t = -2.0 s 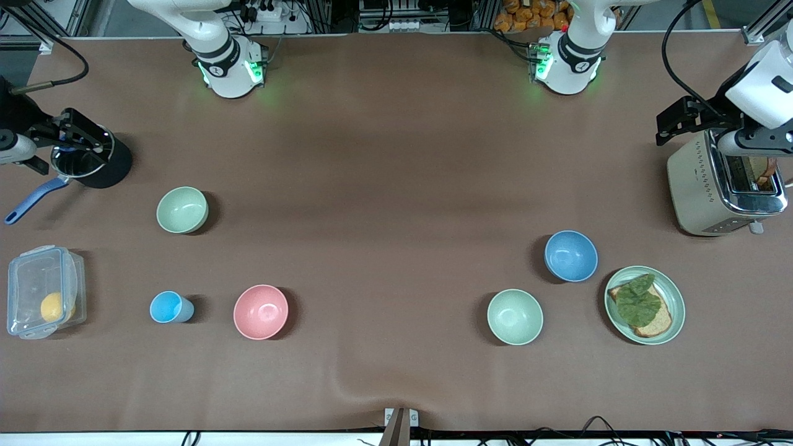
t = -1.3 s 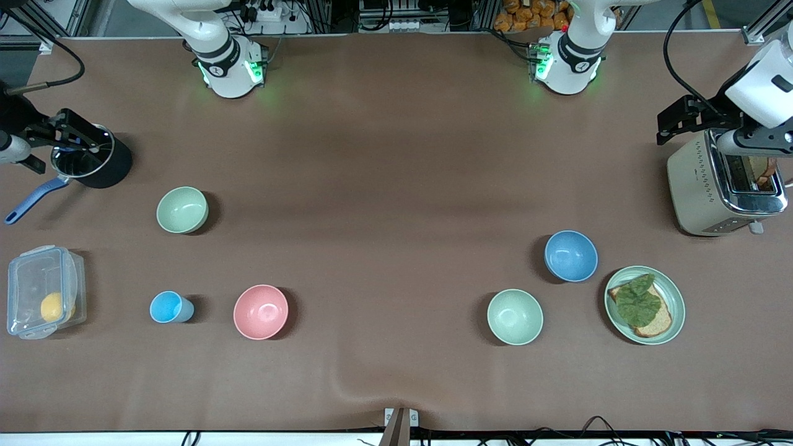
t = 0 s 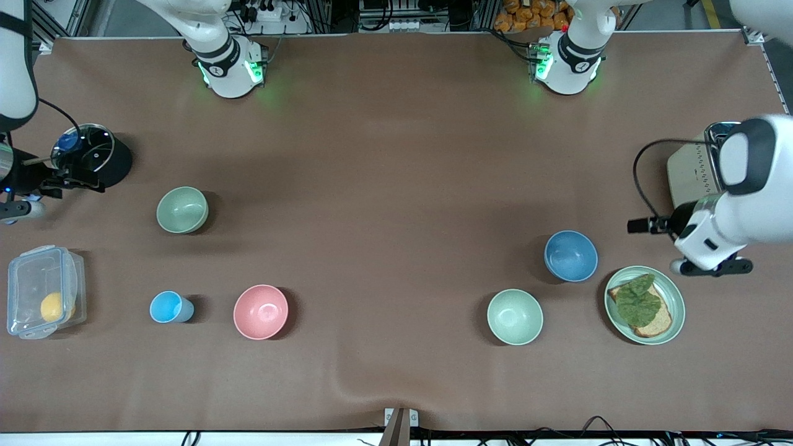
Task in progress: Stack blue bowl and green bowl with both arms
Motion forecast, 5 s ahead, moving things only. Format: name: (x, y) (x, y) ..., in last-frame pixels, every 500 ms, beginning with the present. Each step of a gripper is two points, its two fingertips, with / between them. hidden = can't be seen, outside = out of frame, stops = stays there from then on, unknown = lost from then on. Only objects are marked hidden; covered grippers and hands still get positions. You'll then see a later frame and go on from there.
green bowl: (182, 211) (182, 211) (182, 211) (183, 212) (188, 218) (199, 219) (233, 220) (285, 215) (337, 211) (372, 203) (389, 196)
blue bowl: (571, 256) (571, 256) (571, 256) (571, 258) (571, 262) (578, 263) (585, 261) (555, 244) (524, 226) (509, 221) (507, 224)
robot's left gripper: (629, 229)/(669, 227) (598, 256)/(631, 253) (572, 259)/(603, 255) (579, 259)/(591, 258) (589, 260)/(591, 260) (593, 261)/(595, 260) (620, 260)/(622, 259) (590, 235)/(592, 234) (546, 222)/(549, 221) (528, 219)/(530, 219) (526, 221)/(528, 221)
robot's right gripper: (63, 195)/(103, 189) (99, 205)/(132, 201) (128, 219)/(153, 217) (151, 221)/(169, 219) (166, 221)/(167, 221) (173, 221)/(175, 221) (212, 219)/(213, 220) (266, 212)/(267, 212) (314, 205)/(315, 205) (353, 193)/(355, 193) (368, 187)/(369, 188)

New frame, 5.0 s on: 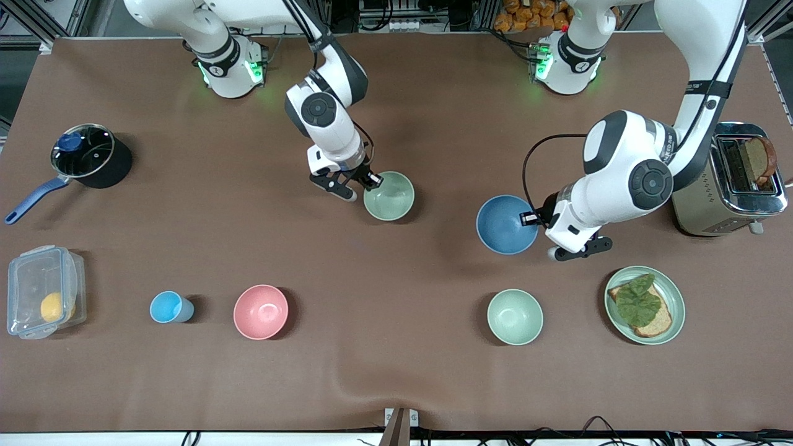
blue bowl: (507, 224) (504, 224) (501, 224) (469, 213) (436, 202) (410, 191) (397, 188) stops
robot's left gripper: (526, 221)/(528, 221) (524, 221)/(527, 220) (520, 221)/(522, 220) (497, 213)/(499, 213) (459, 200)/(461, 199) (429, 188)/(431, 187) (415, 185)/(417, 184) (411, 189)/(414, 189) (406, 189)/(416, 188) (404, 205)/(437, 201) (463, 234)/(500, 225)
robot's right gripper: (368, 187)/(369, 187) (371, 187)/(372, 188) (364, 185)/(381, 195) (347, 195)/(366, 215) (347, 198)/(355, 226) (360, 195)/(366, 223) (359, 194)/(365, 222) (359, 194)/(365, 221) (359, 194)/(365, 221) (358, 195)/(365, 222) (341, 205)/(350, 230)

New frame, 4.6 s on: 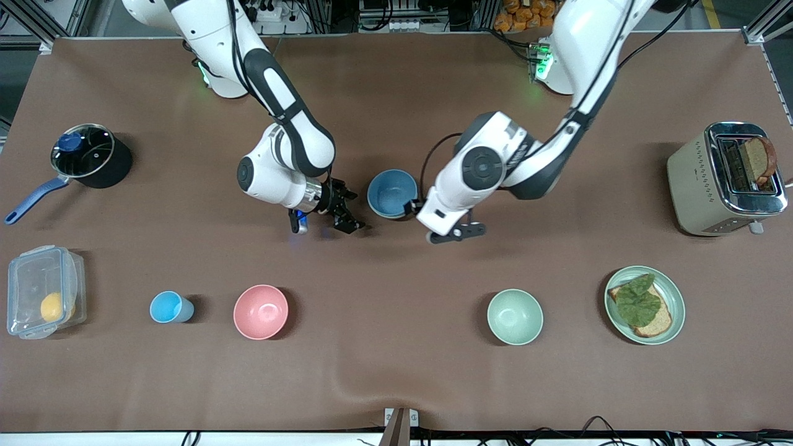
robot's left gripper: (414, 213)/(447, 207) (484, 243)/(521, 232) (565, 240)/(608, 235) (634, 198)/(681, 194) (665, 159)/(717, 154) (669, 144)/(723, 145) stops
robot's right gripper: (355, 197)/(362, 224) (334, 205)/(345, 230) (298, 204)/(312, 228) (263, 204)/(281, 226) (231, 205)/(251, 227) (207, 209)/(231, 228) (165, 204)/(197, 217) (137, 197)/(178, 201) (126, 189)/(174, 188) (110, 190)/(158, 189) (108, 187)/(157, 185)

